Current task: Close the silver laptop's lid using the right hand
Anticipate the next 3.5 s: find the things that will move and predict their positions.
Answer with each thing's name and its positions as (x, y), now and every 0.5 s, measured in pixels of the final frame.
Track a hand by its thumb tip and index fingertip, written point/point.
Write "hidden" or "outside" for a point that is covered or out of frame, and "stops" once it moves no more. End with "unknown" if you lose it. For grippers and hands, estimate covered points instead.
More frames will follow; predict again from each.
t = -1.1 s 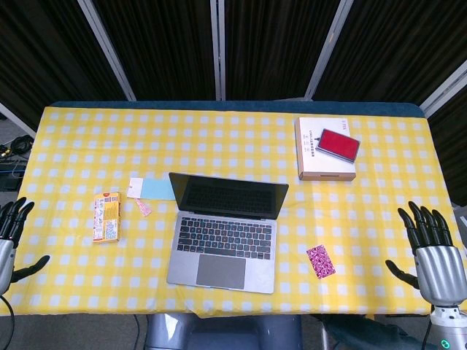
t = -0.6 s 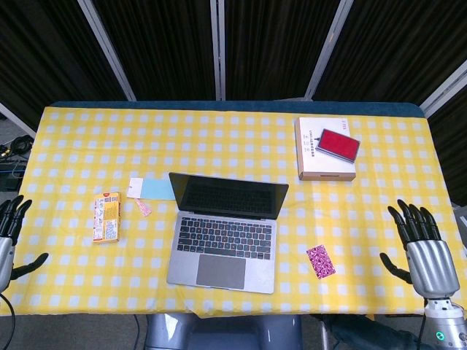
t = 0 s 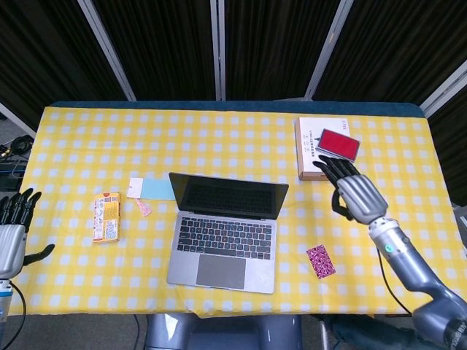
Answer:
silver laptop: (225, 233) (225, 233) (224, 236) (221, 243) (219, 252) stops
left robot hand: (53, 246)/(40, 193) (48, 242)/(33, 190) (46, 241)/(31, 189) (46, 242)/(31, 190) (47, 242)/(32, 190) (48, 244)/(34, 191) stops
right robot hand: (336, 192)/(314, 163) (288, 176)/(265, 158) (273, 189)/(250, 178) (263, 207)/(239, 197) (257, 247)/(232, 237) (256, 270)/(237, 263) (260, 278)/(240, 275) (261, 280)/(241, 277)

